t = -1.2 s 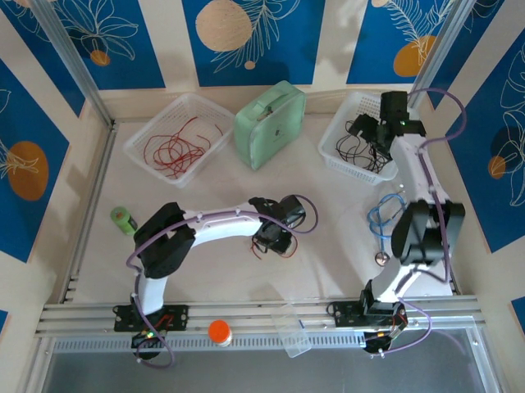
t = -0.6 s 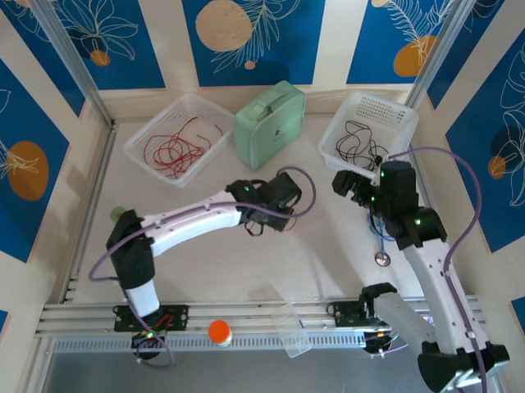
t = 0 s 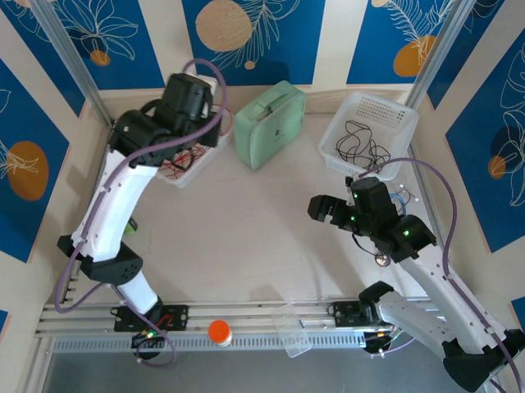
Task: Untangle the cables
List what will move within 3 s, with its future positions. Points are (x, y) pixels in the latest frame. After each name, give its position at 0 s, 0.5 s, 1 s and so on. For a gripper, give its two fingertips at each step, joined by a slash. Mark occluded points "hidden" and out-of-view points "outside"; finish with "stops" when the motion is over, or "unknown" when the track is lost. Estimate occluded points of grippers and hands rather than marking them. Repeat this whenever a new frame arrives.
red cable: (213, 122) (174, 126) (172, 149) (176, 153) stops
robot's left gripper: (208, 120)/(208, 120) (165, 110)/(165, 110) (175, 144)/(175, 144) (168, 153)/(189, 149) (134, 148)/(166, 142) (136, 200)/(165, 194) (149, 190)/(178, 189)
robot's right gripper: (314, 205)/(343, 212) (310, 210)/(339, 215) (308, 214)/(338, 218) (305, 212)/(335, 215) (333, 197)/(362, 205) (345, 200)/(373, 203) (331, 180)/(357, 179)

